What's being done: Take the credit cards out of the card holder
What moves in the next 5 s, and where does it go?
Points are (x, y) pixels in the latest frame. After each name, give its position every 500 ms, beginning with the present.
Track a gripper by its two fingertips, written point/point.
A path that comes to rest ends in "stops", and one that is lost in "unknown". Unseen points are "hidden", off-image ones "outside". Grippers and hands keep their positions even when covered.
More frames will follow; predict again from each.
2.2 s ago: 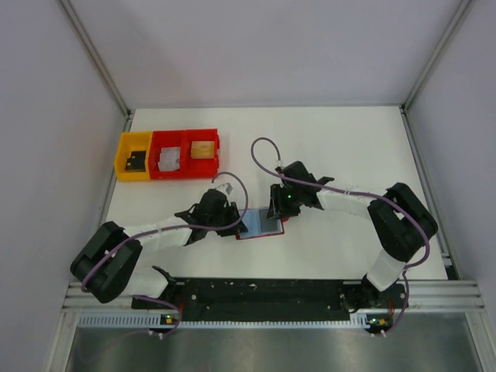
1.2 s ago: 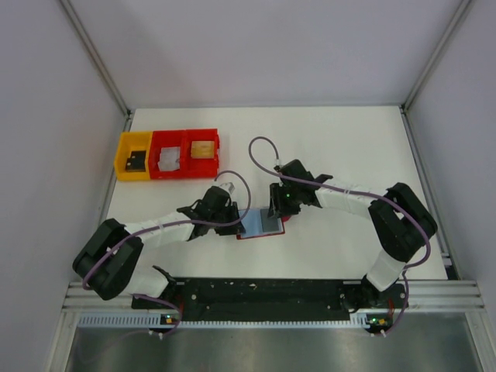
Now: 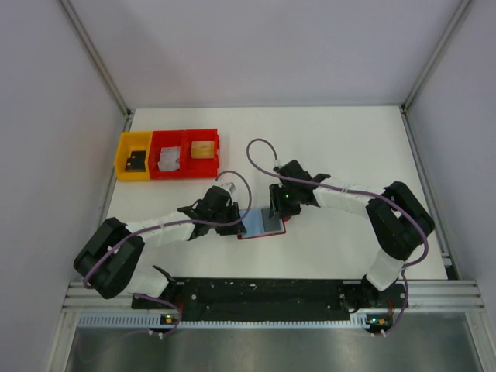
robot's right gripper: (271, 217)/(279, 216) (270, 216)/(278, 215) (271, 216)/(279, 215) (271, 217)/(280, 215) (267, 218)/(275, 217) (257, 215)/(262, 215) (268, 214)/(278, 213) (274, 222)/(284, 222) (273, 225)/(282, 225) (274, 226)/(279, 226) (270, 223)/(277, 223)

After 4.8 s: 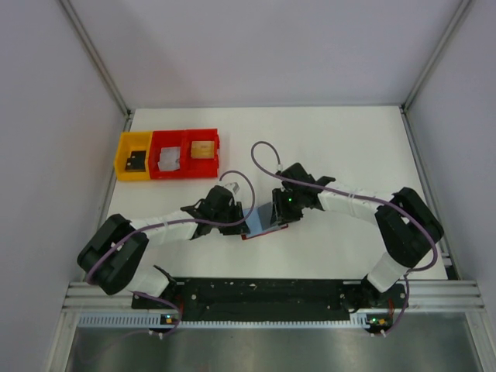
black credit card: (269, 215) (270, 216) (270, 216) (270, 216) (269, 216) (265, 214) hidden (246, 225) stops
robot's left gripper: (246, 232)/(250, 232) (246, 232)/(250, 232) (246, 232)/(250, 232) (246, 232)/(250, 232) (246, 232)/(250, 232) (246, 232)/(250, 232) (245, 232)/(249, 232) (231, 232)/(236, 230) (239, 221)/(242, 220) (243, 224)/(245, 223) (244, 226)/(244, 225)
robot's right gripper: (272, 224)/(278, 224) (271, 222)/(282, 221) (272, 223)/(283, 222) (271, 225)/(282, 224) (271, 224)/(279, 223) (263, 219)/(271, 218) (255, 222)/(263, 220) (245, 226)/(253, 224) (251, 213)/(257, 213) (252, 218)/(257, 217) (252, 219)/(255, 219)

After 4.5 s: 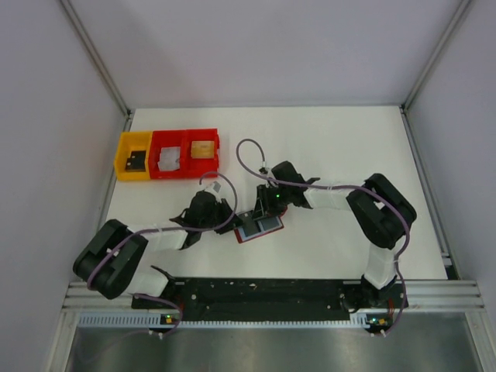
black credit card: (249, 224) (249, 224) (250, 224) (252, 223) (254, 223) (267, 214) (273, 204) (269, 206) (265, 205) (258, 200) (220, 178)
robot's left gripper: (243, 224)/(245, 223) (244, 226)/(245, 225) (243, 226)/(243, 226) (243, 226)/(243, 226) (243, 227)/(243, 227) (243, 227)/(243, 227) (235, 219)/(247, 213) (249, 202)/(255, 206) (258, 204)/(260, 208) (260, 204)/(260, 204) (221, 181)/(221, 181)
robot's right gripper: (253, 218)/(257, 218) (252, 219)/(255, 219) (257, 220)/(257, 220) (261, 217)/(261, 217) (257, 218)/(258, 218) (270, 211)/(270, 211) (276, 198)/(276, 198) (271, 202)/(271, 202) (267, 201)/(267, 201) (265, 196)/(265, 196) (273, 191)/(283, 182)

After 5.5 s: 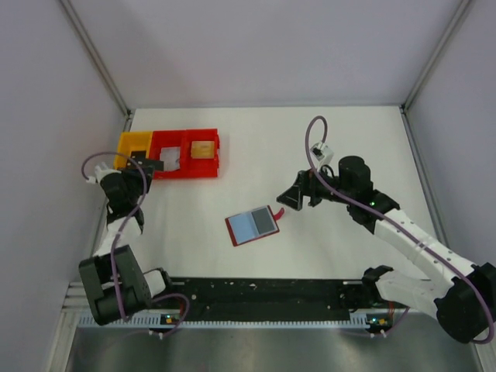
black credit card: (150, 167) (136, 158) stops
robot's left gripper: (152, 167)/(152, 167) (133, 152)/(133, 152) (137, 158)/(137, 158) (132, 169)/(136, 153) (164, 156)/(178, 144) (221, 205)/(236, 203) (233, 224)/(245, 223) (231, 232)/(239, 232) stops
robot's right gripper: (278, 197)/(293, 190) (279, 199)/(295, 189) (279, 199)/(296, 189) (279, 199)/(296, 190) (273, 209)/(289, 202) (262, 211)/(276, 206) (265, 221)/(275, 219) (265, 222)/(273, 220) (266, 222)/(272, 221) (264, 218)/(268, 217) (259, 219)/(263, 218)

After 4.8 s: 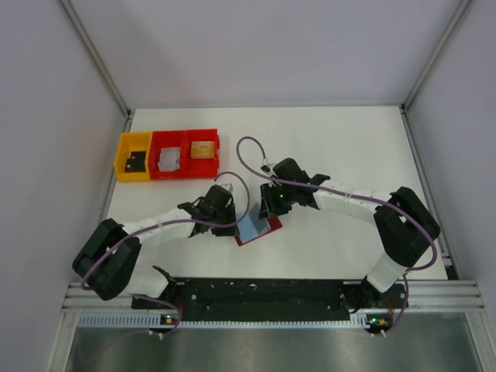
black credit card: (260, 218) (257, 219) (255, 221) (261, 220) (261, 221) (261, 222) (261, 222) (260, 221) (252, 220) (247, 223) (246, 224)
robot's left gripper: (235, 234)/(239, 233) (239, 218)/(250, 215) (240, 225)/(249, 218) (237, 230)/(243, 227) stops
robot's right gripper: (260, 218)/(264, 217) (257, 219)/(261, 218) (249, 220)/(253, 218) (252, 219)/(260, 216) (258, 218)/(271, 215) (258, 222)/(271, 219) (258, 223)/(270, 219) (257, 221)/(268, 218) (246, 222)/(254, 219) (251, 216)/(256, 214) (243, 223)/(260, 216)

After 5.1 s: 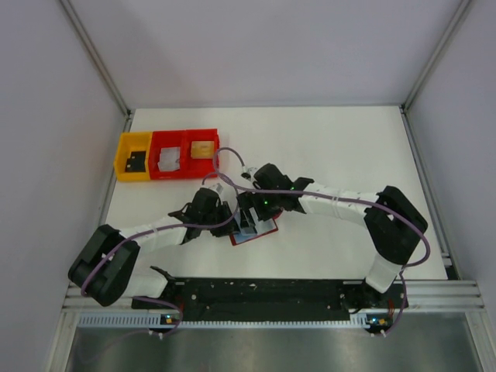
black credit card: (246, 224) (245, 226) (245, 226) (251, 224) (251, 224) (262, 221) (264, 212) (264, 203) (263, 203) (255, 203) (203, 180)
robot's left gripper: (238, 231)/(242, 230) (226, 226)/(231, 225) (236, 229)/(238, 228) (239, 228)/(240, 228) (239, 229)/(240, 229) (240, 229)/(240, 229) (233, 218)/(244, 214) (251, 207)/(258, 206) (257, 201)/(258, 201) (255, 201)/(255, 201) (200, 178)/(200, 178)
robot's right gripper: (242, 226)/(258, 217) (247, 223)/(258, 218) (247, 215)/(253, 213) (253, 220)/(258, 219) (257, 222)/(257, 222) (267, 219)/(267, 219) (274, 208)/(274, 208) (271, 199)/(271, 199) (270, 201)/(270, 201) (269, 201)/(271, 201) (276, 195)/(288, 190)

